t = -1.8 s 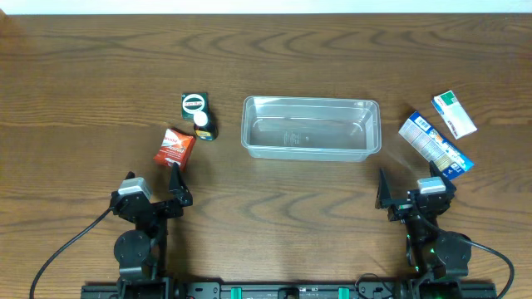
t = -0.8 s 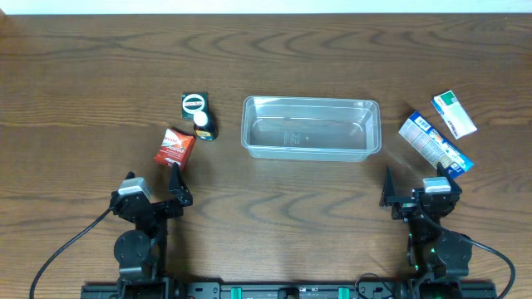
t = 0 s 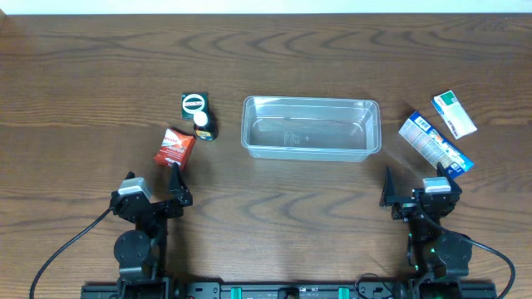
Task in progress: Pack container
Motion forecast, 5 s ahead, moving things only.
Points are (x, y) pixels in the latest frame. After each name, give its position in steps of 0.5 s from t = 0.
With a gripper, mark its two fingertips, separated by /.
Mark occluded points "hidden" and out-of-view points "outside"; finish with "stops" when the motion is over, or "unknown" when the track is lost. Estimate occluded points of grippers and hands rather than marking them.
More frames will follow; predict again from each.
blue Kool Fever box: (436, 145) (436, 145) (436, 145) (436, 145) (436, 145) (436, 145) (432, 149) (432, 144) (445, 124) (364, 99) (333, 104)
robot's right gripper: (389, 168)/(436, 165) (389, 168)/(436, 165) (387, 167)/(434, 164) (404, 136)/(459, 129) (419, 109)/(468, 107) (417, 130)/(455, 133) (416, 136)/(434, 136) (426, 138)/(427, 138) (449, 119)/(449, 119) (350, 90)/(350, 90) (324, 101)/(324, 101)

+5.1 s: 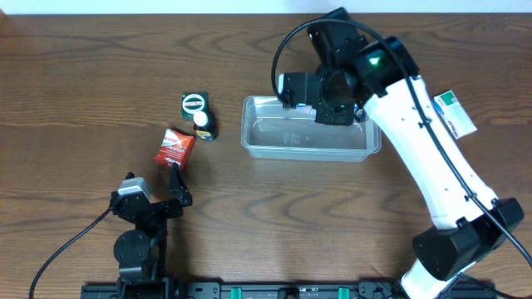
blue Kool Fever box: (331, 107) (331, 119) (332, 128) (332, 132) (332, 136) (332, 137) stops
robot's right gripper: (323, 106)/(323, 106) (323, 119)/(323, 119) (322, 120)/(322, 120) (321, 127)/(321, 127) (324, 131)/(324, 131) (323, 134)/(323, 126) (322, 138)/(324, 129) (323, 132)/(327, 120) (315, 137)/(319, 132) (321, 137)/(321, 137) (328, 144)/(328, 144)

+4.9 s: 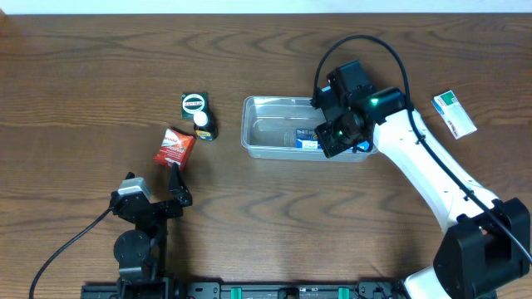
white and green box: (454, 115) (454, 115) (454, 115) (454, 115) (454, 115) (454, 115) (453, 114) (452, 114) (452, 113) (449, 114) (443, 78)
robot's right gripper: (327, 142)/(327, 142) (328, 145)/(328, 145) (330, 132)/(330, 132) (399, 93)/(424, 91) (445, 100)/(477, 101) (443, 117)/(474, 112) (439, 121)/(466, 115) (439, 115)/(471, 108) (439, 117)/(465, 111) (442, 116)/(454, 115) (451, 99)/(465, 96)

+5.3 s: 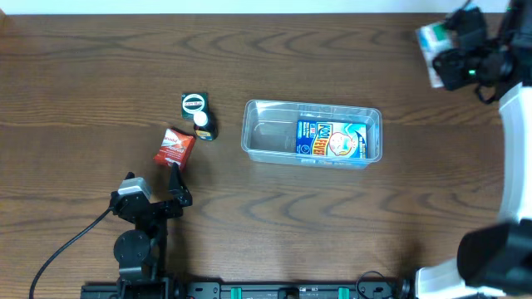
white and green box: (439, 54) (339, 104) (335, 127) (343, 144) (346, 148) stops
robot's left gripper: (133, 173)/(174, 165) (133, 173)/(174, 165) (133, 173)/(174, 165) (133, 173)/(174, 165) (133, 173)/(174, 165) (133, 173)/(174, 165) (133, 173)/(174, 165) (140, 173)/(182, 168) (143, 165)/(182, 157) (154, 158)/(190, 152) (147, 135)/(184, 135)
robot's right gripper: (431, 64)/(446, 58) (341, 113)/(351, 98) (339, 137)/(345, 122) (340, 149)/(344, 133) (341, 139)/(344, 125) (383, 57)/(426, 23) (474, 69)/(527, 70) (485, 71)/outside stops

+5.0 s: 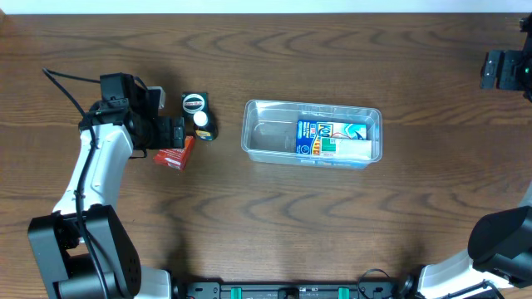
red medicine box: (175, 149) (175, 149) (175, 149) (177, 150) (176, 148) (169, 136) (170, 114) (219, 118) (268, 126) (281, 135) (281, 135)
robot's left gripper: (147, 135)/(184, 135) (158, 145)/(193, 148) (163, 147)/(196, 149) (164, 152)/(198, 152) (166, 155)/(190, 155) (161, 159)/(185, 156) (163, 120)/(188, 113) (248, 106)/(272, 109) (265, 118)/(293, 121) (265, 134)/(290, 136) (267, 133)/(292, 135)

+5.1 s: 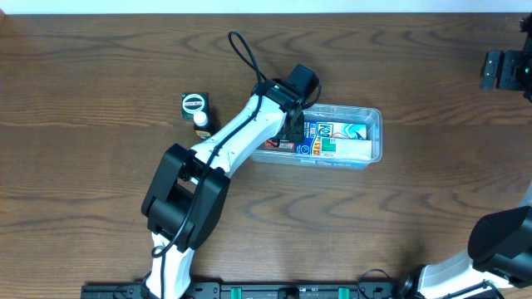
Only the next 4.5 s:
robot's left gripper: (268, 133)/(292, 134) (268, 132)/(292, 134) (267, 135)/(292, 136) (268, 136)/(292, 137) (267, 136)/(296, 138) (268, 136)/(298, 138) (271, 134)/(301, 136) (267, 126)/(297, 129) (209, 88)/(246, 87) (158, 93)/(193, 86)

